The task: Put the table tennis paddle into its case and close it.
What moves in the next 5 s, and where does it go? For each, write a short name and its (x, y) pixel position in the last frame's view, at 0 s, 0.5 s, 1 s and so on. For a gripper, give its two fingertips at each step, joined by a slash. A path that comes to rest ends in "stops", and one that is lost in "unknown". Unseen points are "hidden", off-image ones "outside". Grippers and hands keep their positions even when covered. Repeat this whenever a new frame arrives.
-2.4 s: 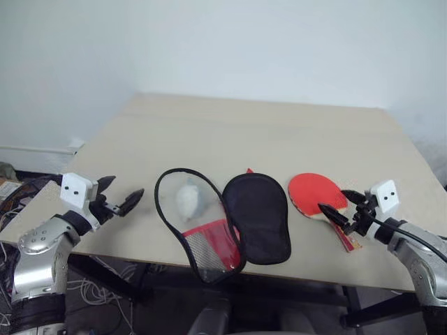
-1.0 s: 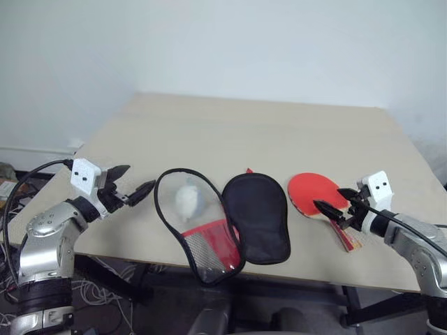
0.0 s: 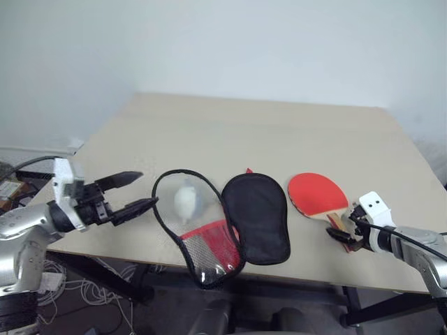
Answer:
red table tennis paddle: (322, 203) (316, 203) (298, 183) (259, 195) (250, 201) (252, 202) (247, 202) (251, 198) (252, 198) (251, 200) (249, 203)
red and black paddle case: (221, 223) (219, 224) (212, 226) stops
blue and white plush keychain: (189, 202) (185, 203) (178, 205) stops
left gripper: (143, 174)/(159, 199) (134, 168)/(149, 195) (137, 170)/(153, 196) (139, 173)/(156, 198) (142, 176)/(158, 201) (142, 179)/(159, 204) (144, 179)/(160, 204) (144, 182)/(161, 206) (145, 183)/(162, 206) (146, 182)/(163, 206) (148, 181)/(165, 206)
right gripper: (326, 230)/(344, 217) (327, 226)/(339, 219) (306, 208)/(315, 204) (275, 218)/(283, 214) (263, 222)/(272, 217) (265, 221)/(273, 216) (259, 222)/(267, 216) (262, 218)/(270, 213) (264, 214)/(275, 205) (263, 208)/(280, 189) (267, 206)/(286, 181)

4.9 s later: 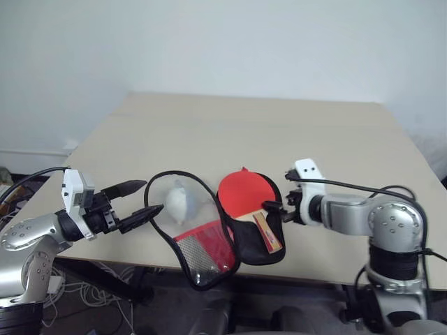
left gripper: (147, 182)/(164, 206) (150, 181)/(167, 205) (150, 181)/(167, 205) (149, 181)/(166, 205) (149, 180)/(166, 204) (149, 180)/(166, 204) (148, 180)/(166, 204) (149, 180)/(166, 204) (149, 180)/(166, 203) (147, 179)/(164, 203) (97, 182)/(119, 202)
right gripper: (262, 204)/(284, 176) (271, 221)/(283, 200) (266, 234)/(275, 214) (256, 233)/(264, 213) (243, 222)/(251, 204) (227, 219)/(235, 203) (221, 220)/(227, 206) (218, 217)/(224, 204) (212, 211)/(225, 192) (217, 200)/(235, 178) (282, 183)/(300, 167)

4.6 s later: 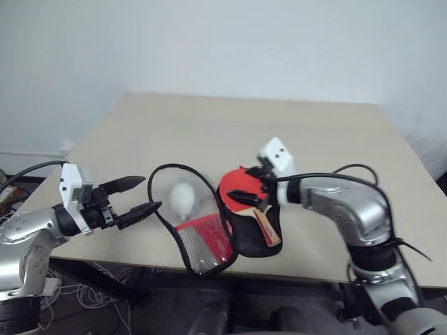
red and black paddle case: (216, 215) (214, 216) (215, 215) (223, 213) (249, 207) (251, 211) (252, 211) stops
blue and white plush keychain: (184, 200) (183, 200) (184, 200) (185, 199) (187, 199) (187, 199) (188, 199) (189, 198) (191, 198) stops
left gripper: (146, 178)/(162, 202) (85, 184)/(108, 202) (132, 212)/(138, 215) (186, 213)/(189, 215) (235, 191)/(238, 193) (236, 195)/(239, 197) (235, 222)/(238, 225) (239, 231)/(241, 234) (245, 222)/(248, 225) (253, 219)/(255, 222) (251, 230)/(253, 233)
right gripper: (227, 193)/(244, 172) (295, 181)/(314, 165) (274, 182)/(292, 165) (279, 192)/(295, 173) (292, 202)/(304, 178) (297, 208)/(307, 182) (292, 210)/(301, 185) (286, 213)/(296, 189) (279, 213)/(292, 189) (274, 212)/(287, 187) (274, 211)/(287, 186)

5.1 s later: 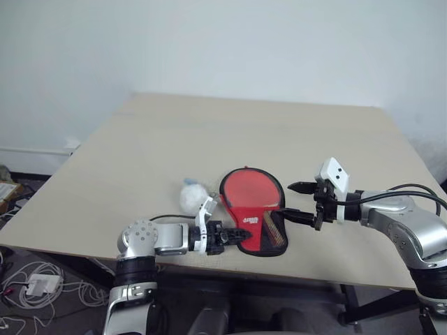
red table tennis paddle: (255, 200) (254, 202) (263, 223) (264, 229) (265, 234) stops
red and black paddle case: (255, 211) (255, 214) (263, 235) (263, 242) (264, 250) stops
blue and white plush keychain: (194, 198) (196, 197) (197, 201) (200, 202) (203, 203) (204, 204) (204, 204) (203, 204) (203, 204) (203, 202) (205, 201)
left gripper: (250, 232)/(252, 236) (249, 237)/(251, 240) (255, 265)/(256, 269) (255, 266)/(256, 270) (254, 268)/(256, 272) (240, 254)/(245, 260) (213, 221)/(226, 235) (193, 199)/(212, 214) (186, 186)/(205, 194) (195, 194)/(213, 203) (203, 196)/(213, 202)
right gripper: (274, 211)/(287, 186) (275, 209)/(286, 184) (272, 211)/(284, 186) (269, 213)/(281, 188) (267, 215)/(278, 190) (261, 214)/(271, 193) (253, 208)/(259, 198) (247, 207)/(250, 203) (245, 215)/(247, 211) stops

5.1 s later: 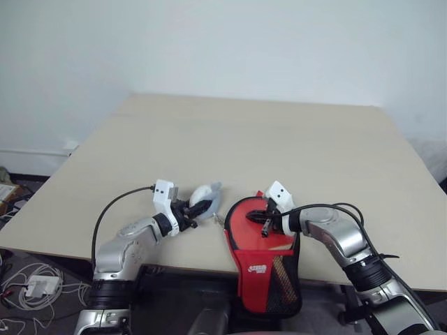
blue and white plush keychain: (205, 200) (211, 199) (215, 196) (218, 193) (223, 185) (228, 177) (245, 171) (262, 167) (264, 176) (273, 192) (261, 194)
left gripper: (205, 196)/(212, 201) (212, 194)/(218, 199) (215, 190)/(220, 195) (217, 187)/(222, 191) (222, 180)/(226, 184) (226, 172)/(230, 176) (244, 166)/(248, 170) (261, 163)/(265, 167) (263, 174)/(265, 179) (267, 188)/(268, 196) (255, 183)/(255, 199)

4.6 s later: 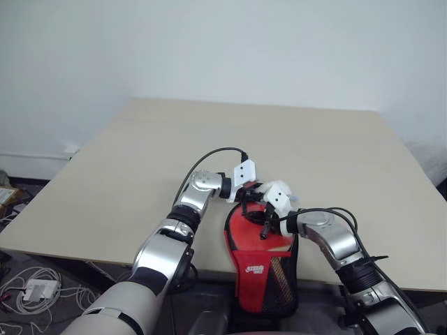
blue and white plush keychain: (276, 193) (257, 194) (238, 194) (237, 181) (233, 183) (231, 184) (231, 184) (230, 184) (228, 184) (228, 183) (234, 179)
left gripper: (270, 189)/(270, 198) (252, 182)/(251, 200) (234, 174)/(233, 202) (218, 173)/(219, 201) (219, 179)/(224, 204) (226, 185)/(232, 209) (242, 199)/(247, 214) (256, 214)/(258, 218) (256, 220)/(257, 224) stops
right gripper: (244, 217)/(247, 214) (244, 218)/(246, 214) (244, 218)/(246, 215) (244, 218)/(246, 215) (244, 226)/(250, 212) (253, 215)/(262, 195) (245, 191)/(257, 170) (227, 177)/(239, 157) (218, 183)/(229, 164) (221, 182)/(227, 168) (231, 174)/(233, 166)

